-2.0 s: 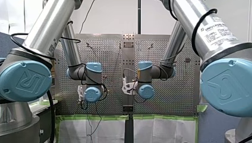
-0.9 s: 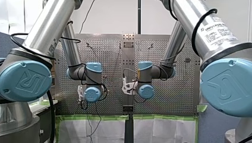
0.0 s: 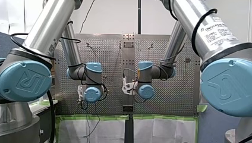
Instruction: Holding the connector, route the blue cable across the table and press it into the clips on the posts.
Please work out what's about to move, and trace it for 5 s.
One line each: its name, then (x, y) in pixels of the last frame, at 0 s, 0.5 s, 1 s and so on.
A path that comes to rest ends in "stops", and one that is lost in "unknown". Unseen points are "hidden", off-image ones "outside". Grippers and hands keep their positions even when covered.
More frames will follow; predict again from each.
blue cable with connector: (97, 113) (97, 113) (97, 113) (97, 113) (97, 113) (97, 113) (96, 113) (94, 114) (90, 114) (91, 110) (91, 103)
robot's left gripper: (103, 86) (103, 86) (103, 86) (103, 86) (103, 86) (103, 86) (103, 86) (99, 87) (99, 83) (99, 83) (97, 75)
robot's right gripper: (135, 85) (135, 85) (135, 85) (135, 85) (135, 85) (135, 85) (135, 85) (133, 90) (134, 103) (131, 93) (125, 77)

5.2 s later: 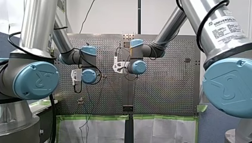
blue cable with connector: (91, 100) (87, 92) (86, 87) (85, 84) (83, 82) (81, 80) stops
robot's left gripper: (95, 73) (87, 62) (85, 52) (83, 49) (82, 47) (81, 45) (80, 45) (77, 44) (80, 50) (80, 53) (79, 52)
robot's right gripper: (122, 69) (116, 58) (114, 52) (112, 53) (109, 46) (109, 47) (108, 48) (109, 44) (110, 41) (111, 41) (110, 46)

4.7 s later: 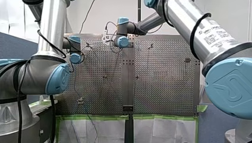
blue cable with connector: (79, 82) (81, 82) (82, 81) (83, 81) stops
robot's left gripper: (79, 53) (80, 53) (81, 53) (82, 49) (82, 43) (89, 43) (92, 40) (94, 44) (94, 43) (94, 43) (93, 47)
robot's right gripper: (110, 42) (111, 47) (110, 49) (111, 50) (111, 51) (111, 51) (111, 51) (112, 51) (113, 51) (113, 51) (114, 54)

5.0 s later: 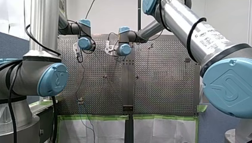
blue cable with connector: (85, 81) (83, 84) (86, 89) (90, 92) (89, 93) (88, 93) (89, 93) (90, 90) (90, 87) stops
robot's left gripper: (93, 47) (93, 53) (94, 65) (95, 73) (96, 76) (97, 75) (97, 76) (97, 76) (96, 73) (95, 75) (96, 76)
robot's right gripper: (114, 54) (115, 60) (116, 69) (117, 75) (119, 75) (119, 75) (120, 77) (123, 77) (126, 75) stops

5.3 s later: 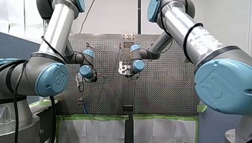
robot's left gripper: (95, 78) (96, 79) (99, 77) (106, 76) (112, 74) (112, 75) (112, 80) (112, 81) (111, 80) (111, 79) (112, 77)

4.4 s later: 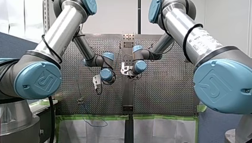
blue cable with connector: (92, 88) (92, 87) (92, 86) (93, 83) (94, 80) (95, 77) (95, 76) (95, 75) (96, 75) (97, 74) (97, 72)
robot's left gripper: (111, 79) (112, 78) (112, 74) (111, 67) (112, 60) (113, 50) (113, 50) (113, 48) (113, 47) (110, 48) (109, 49)
robot's right gripper: (129, 76) (129, 76) (129, 73) (131, 64) (133, 56) (132, 47) (132, 46) (132, 42) (132, 42) (136, 44) (139, 44)

